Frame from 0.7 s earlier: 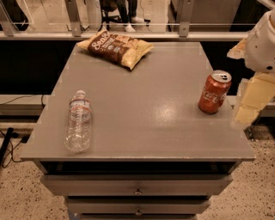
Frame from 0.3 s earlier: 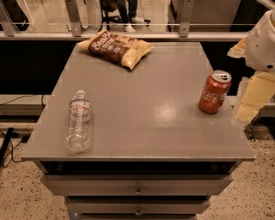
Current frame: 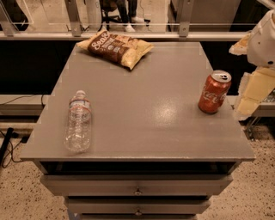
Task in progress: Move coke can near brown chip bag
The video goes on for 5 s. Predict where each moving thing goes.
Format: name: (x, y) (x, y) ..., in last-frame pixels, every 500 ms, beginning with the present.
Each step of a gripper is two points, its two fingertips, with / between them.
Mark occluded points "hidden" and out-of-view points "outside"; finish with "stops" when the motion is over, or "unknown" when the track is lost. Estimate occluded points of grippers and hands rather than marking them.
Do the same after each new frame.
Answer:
red coke can: (215, 92) (215, 92) (215, 92) (215, 92) (213, 90) (210, 85) (211, 75) (204, 63) (181, 49) (162, 39) (153, 42)
robot gripper with yellow fingers: (239, 116)/(231, 51) (243, 104)/(240, 51) (237, 103)/(236, 60) (228, 108)/(226, 73) (213, 106)/(211, 81) (201, 98)/(197, 82) (201, 87)/(197, 73) (193, 75)/(191, 61) (169, 60)/(170, 47) (149, 49)/(152, 37) (141, 51)/(145, 40)

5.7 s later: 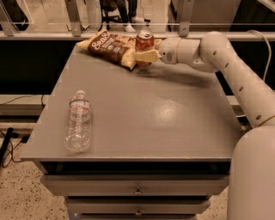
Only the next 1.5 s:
robot gripper with yellow fingers: (134, 56)/(137, 46) (133, 59)/(137, 49) (131, 62)/(137, 48) (130, 64)/(137, 47)

